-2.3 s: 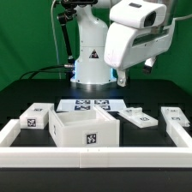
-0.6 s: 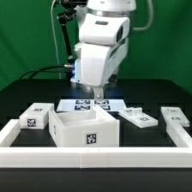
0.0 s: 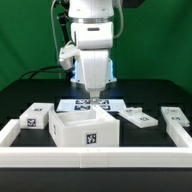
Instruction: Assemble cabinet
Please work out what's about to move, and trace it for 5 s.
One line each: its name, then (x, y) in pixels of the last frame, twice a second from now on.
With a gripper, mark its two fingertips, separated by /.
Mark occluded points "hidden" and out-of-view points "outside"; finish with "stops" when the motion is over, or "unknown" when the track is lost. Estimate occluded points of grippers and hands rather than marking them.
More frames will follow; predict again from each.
white cabinet body: (83, 128) (83, 128) (83, 128) (83, 128) (83, 128) (83, 128) (79, 126) (81, 127) (107, 128) (113, 129) (134, 133)
gripper: (94, 102)/(92, 88) (90, 104)/(80, 91) (87, 106)/(76, 93) (89, 114)/(78, 99) (89, 121)/(78, 105) (85, 117)/(80, 109) (82, 113)/(82, 113) (86, 113)/(86, 113) (117, 115)/(117, 114) (129, 116)/(129, 115) (144, 120)/(143, 119)

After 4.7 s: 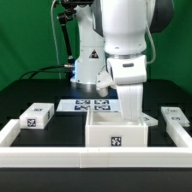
white cabinet body: (116, 130) (140, 134) (149, 134) stops
gripper: (129, 118)/(129, 117) (149, 120)/(149, 119) (161, 120)/(160, 119) (157, 121)/(155, 116) (149, 112)/(145, 99) (153, 104)/(151, 94) (154, 105)/(152, 95) (171, 106)/(167, 97) (176, 116)/(172, 105) (177, 118)/(174, 108) (174, 114)/(173, 113)

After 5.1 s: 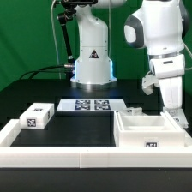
white cabinet door with handle: (175, 117) (167, 109) (158, 102) (150, 103) (150, 104) (150, 105) (150, 106) (150, 108) (156, 114) (158, 117) (159, 121)
gripper: (174, 114)/(174, 113) (172, 112)/(172, 111) (156, 97)/(156, 97) (149, 98)/(149, 98) (148, 101)/(148, 100) (148, 100)/(148, 100) (149, 102)/(149, 101) (149, 104)/(148, 103) (155, 109)/(154, 108) (156, 112)/(155, 111) (158, 117)/(157, 115)

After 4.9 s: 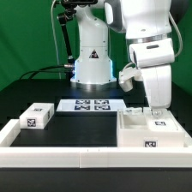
white cabinet door with handle: (159, 121) (160, 124) stops
gripper: (157, 115)/(157, 114) (158, 119)/(158, 118) (158, 120)/(157, 115) (156, 106)/(151, 96) (146, 102)/(144, 91) (147, 104)/(137, 93) (151, 104)/(136, 95) (147, 107)/(131, 97) (148, 112)/(131, 101) (145, 119)/(129, 106) (140, 115)/(134, 110)

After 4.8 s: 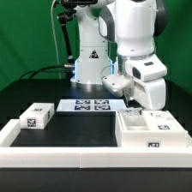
white cabinet body: (151, 134) (151, 134) (151, 134) (151, 134) (151, 134) (151, 134) (151, 134) (151, 134) (151, 134) (148, 134) (146, 133)
white cabinet door with handle: (161, 124) (161, 124) (161, 124) (161, 124) (161, 124) (161, 124) (161, 124) (161, 124) (161, 124) (158, 123) (156, 122)
white cabinet door with handle: (138, 118) (138, 118) (135, 112) (130, 105) (127, 102) (125, 100) (124, 102) (125, 104) (127, 106) (124, 106) (122, 107)
gripper: (144, 117)/(132, 107) (138, 113)/(135, 111) (137, 111)/(136, 109) (132, 100)/(132, 99) (127, 93)/(126, 92) (126, 94)/(125, 93) (124, 97)/(123, 96) (126, 98)/(126, 97) (128, 101)/(127, 100) (126, 101)/(125, 100) (121, 102)/(121, 101)

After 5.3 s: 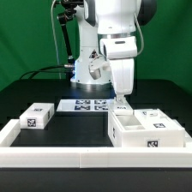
white cabinet body: (145, 133) (145, 133) (145, 133) (146, 133) (149, 133) stops
white cabinet door with handle: (155, 122) (155, 122) (155, 122) (156, 122) (159, 123) stops
white cabinet door with handle: (121, 107) (120, 107) (121, 107) (122, 109) (127, 112) (128, 114) (131, 117) (134, 121) (136, 124) stops
gripper: (120, 102)/(119, 101) (119, 102)/(119, 101) (120, 102)/(119, 101) (120, 104)/(120, 103) (127, 107)/(126, 106) (127, 108)/(126, 106) (132, 113)/(131, 112) (135, 118)/(134, 117) (136, 118)/(135, 117) (136, 117)/(133, 113) (127, 103)/(122, 96)

